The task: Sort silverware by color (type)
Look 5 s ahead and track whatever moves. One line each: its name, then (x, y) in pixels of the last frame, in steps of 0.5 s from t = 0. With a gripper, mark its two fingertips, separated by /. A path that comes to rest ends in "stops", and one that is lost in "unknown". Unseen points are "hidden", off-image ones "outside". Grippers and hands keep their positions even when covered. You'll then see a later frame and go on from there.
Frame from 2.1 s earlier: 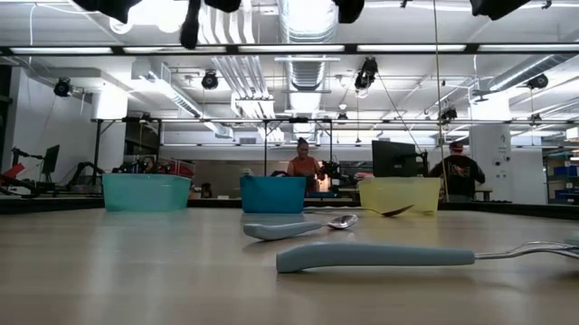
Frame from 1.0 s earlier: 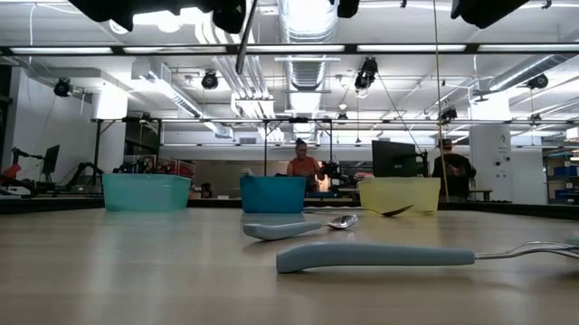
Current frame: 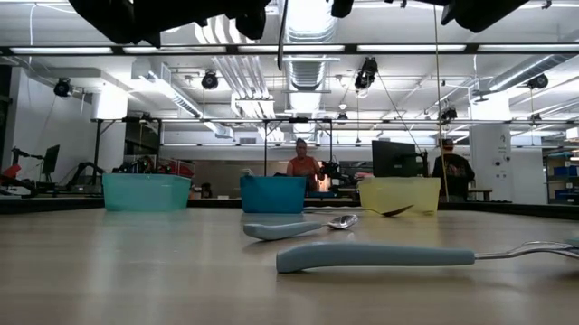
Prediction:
spoon with grey handle: (283, 28) (279, 26) (274, 23) (290, 24) (323, 46) (355, 89) (379, 124) (390, 147) hidden hidden hidden
robot's left gripper: outside outside outside outside (246, 37)/(246, 28) (243, 37)/(243, 32) (232, 54)/(235, 55) (213, 55)/(220, 60) (205, 59)/(212, 65) stops
robot's right gripper: outside outside outside outside (318, 11)/(319, 12) (342, 88)/(343, 88) (365, 126)/(365, 127) (393, 161)/(393, 161) (393, 177)/(393, 178) (395, 190)/(395, 190) (389, 191)/(389, 191)

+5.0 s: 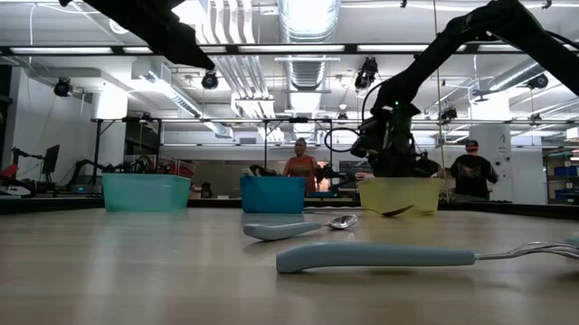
robot's right gripper: (389, 191)/(389, 191) (390, 193)/(392, 194) (385, 191)/(395, 194) (382, 180)/(390, 184) (388, 179)/(395, 179) (392, 193)/(399, 192) (396, 199)/(398, 198) (397, 195)/(397, 195) (392, 183)/(392, 183) (390, 186)/(391, 185) (387, 192)/(387, 192)

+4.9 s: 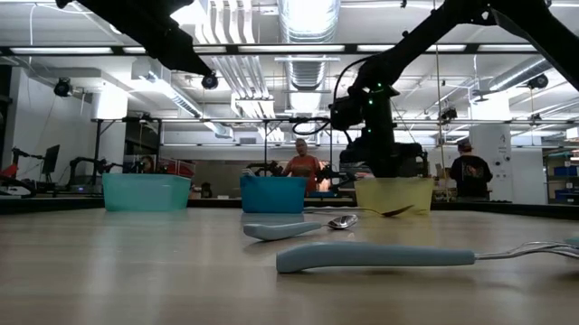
robot's left gripper: (202, 65)/(209, 72) (202, 65)/(209, 72) (202, 65)/(209, 72) (202, 65)/(209, 72) (200, 86)/(208, 81) (196, 83)/(205, 60) (128, 81)/(143, 43) (123, 124)/(133, 95) (244, 107)/(250, 99) (292, 151)/(310, 154) (308, 205)/(330, 216)
robot's right gripper: (387, 192)/(387, 192) (386, 186)/(387, 186) (386, 187)/(387, 187) (383, 182)/(389, 180) (342, 107)/(345, 108) (345, 58)/(345, 58) (346, 68)/(346, 68) (346, 66)/(346, 66) (348, 55)/(348, 55) (363, 61)/(363, 61) (368, 63)/(368, 63)

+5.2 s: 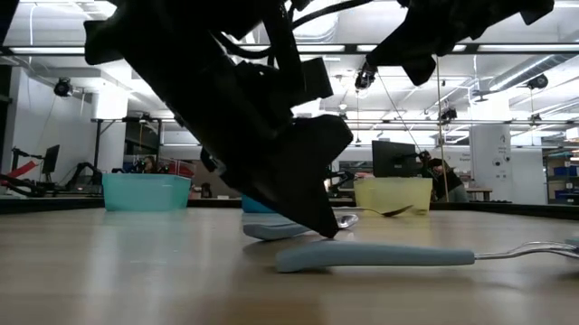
spoon with grey handle: (299, 227) (298, 227) (255, 223) (232, 221) (229, 221) (228, 221) (228, 221) (228, 221) (227, 216) (255, 206) (352, 230)
robot's left gripper: (306, 217)/(329, 228) (300, 232)/(311, 237) (267, 204)/(267, 205) (238, 145)/(238, 145) (250, 164)/(250, 164) (239, 180)/(244, 178) (239, 206)/(251, 206) (234, 222)/(246, 224) (233, 227)/(234, 227) (245, 182)/(246, 182) (255, 112)/(255, 112)
robot's right gripper: (367, 62)/(367, 62) (351, 26)/(351, 27) (348, 36)/(348, 36) (354, 48)/(354, 48) (355, 47)/(355, 47) (356, 48)/(356, 48) (356, 49)/(356, 49) (357, 54)/(357, 54) (359, 62)/(359, 62) stops

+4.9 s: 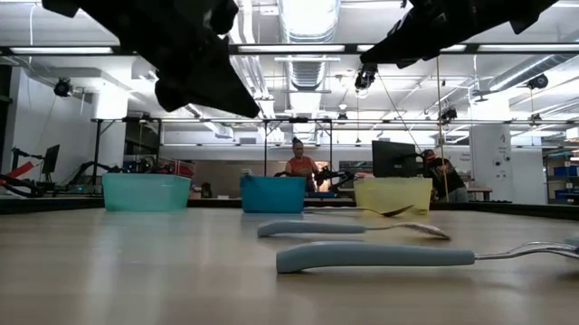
spoon with grey handle: (351, 229) (356, 230) (356, 230) (356, 230) (345, 211) (332, 186) (318, 162) (288, 15) hidden hidden (318, 45)
robot's left gripper: (255, 113)/(255, 112) (286, 138)/(286, 138) (326, 180)/(332, 177) (318, 234)/(327, 241) (312, 250)/(314, 251) (307, 227)/(308, 227) (300, 161)/(301, 160) (268, 26)/(267, 21) outside outside outside
robot's right gripper: (360, 60)/(360, 60) (362, 63)/(362, 63) (362, 62)/(362, 62) (362, 62)/(362, 62) (362, 63)/(362, 63) (362, 63)/(362, 63) (362, 63)/(362, 63) (364, 57)/(364, 57) (345, 4)/(338, 11) outside outside

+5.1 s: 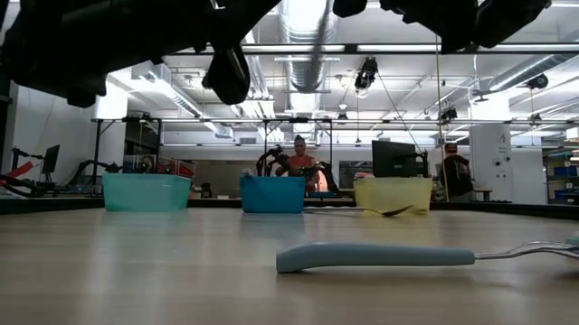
spoon with grey handle: (318, 45) (293, 130) (267, 215) (262, 232) (262, 232) (262, 232) (269, 231) (275, 230) (275, 227) (281, 223) (303, 221)
robot's left gripper: outside outside (273, 57)/(273, 57) (268, 197)/(268, 197) (210, 187)/(210, 187) (262, 178)/(252, 181) (285, 198)/(262, 207) (274, 233)/(255, 241) (259, 246)/(258, 246) (264, 217)/(264, 217) (269, 170)/(269, 170)
robot's right gripper: outside outside outside (337, 12)/(336, 12) (338, 17)/(338, 17) (341, 28)/(341, 28) (343, 32)/(343, 32) (343, 33)/(343, 33) (343, 33)/(343, 33) (345, 35)/(345, 35) (356, 47)/(356, 47)

